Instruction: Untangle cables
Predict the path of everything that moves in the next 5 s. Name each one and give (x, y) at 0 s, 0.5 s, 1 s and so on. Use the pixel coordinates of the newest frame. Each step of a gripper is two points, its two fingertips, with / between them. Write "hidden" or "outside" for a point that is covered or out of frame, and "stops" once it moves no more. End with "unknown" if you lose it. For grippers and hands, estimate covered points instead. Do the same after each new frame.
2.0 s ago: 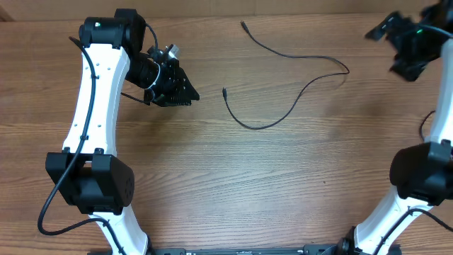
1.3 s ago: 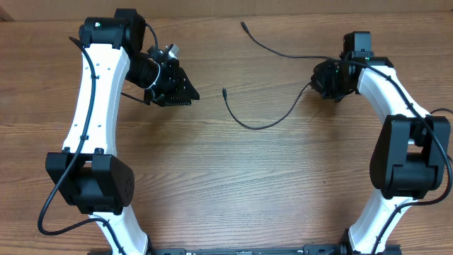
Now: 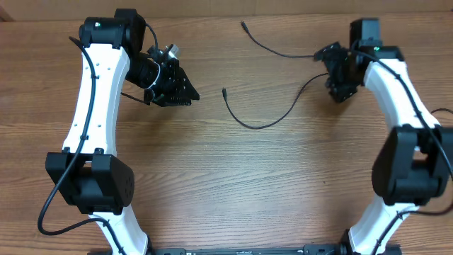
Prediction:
thin black cable: (292, 86) (280, 81) (273, 78) hidden hidden (416, 170) (416, 170) (416, 170) hidden hidden (416, 170)
robot's left gripper: (193, 101)/(199, 96) (193, 101)/(200, 96) (192, 103)/(199, 99) (192, 104)/(198, 99) (193, 105)/(200, 100) (201, 107)/(208, 103) (204, 97)/(208, 95) (152, 89)/(158, 90) (81, 174)/(91, 174) (123, 161)/(130, 160) (129, 157)/(154, 155)
robot's right gripper: (315, 63)/(329, 92) (307, 50)/(307, 50) (352, 2)/(352, 2) outside outside outside outside (329, 16)/(369, 15) (289, 104)/(343, 80) (341, 114)/(404, 106) (307, 125)/(360, 122)

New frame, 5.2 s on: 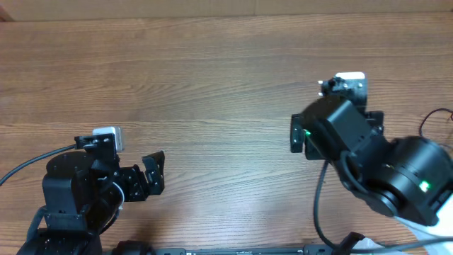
robot's left gripper: (121, 158)/(163, 154) (122, 159)/(162, 153) (63, 110)/(111, 95) (42, 137)/(91, 127) (57, 138)/(102, 137) (73, 145)/(117, 140) (95, 149)/(132, 138) (102, 156)/(139, 145) (106, 154)/(143, 146) stops
robot's right gripper: (300, 122)/(352, 119) (287, 120)/(336, 116) (287, 120)/(335, 115) (287, 120)/(335, 115) (287, 120)/(335, 115) (287, 120)/(335, 115) (287, 120)/(335, 115) (287, 120)/(335, 115) (287, 120)/(335, 115) (287, 120)/(335, 115) (283, 112)/(332, 109)

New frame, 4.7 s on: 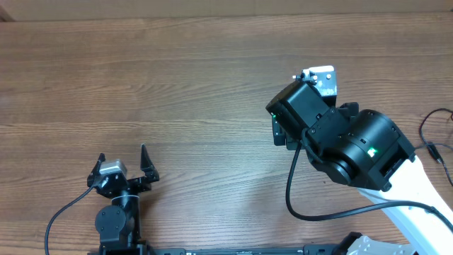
robot's right gripper: (287, 120)/(335, 115) (278, 66)/(328, 70) (288, 20)/(332, 20) (329, 42)/(375, 42) (362, 89)/(409, 92) (347, 126)/(389, 128) (347, 133)/(388, 135) (343, 136)/(382, 139) (339, 140)/(377, 143) (335, 142)/(374, 141) (339, 141)/(379, 142)

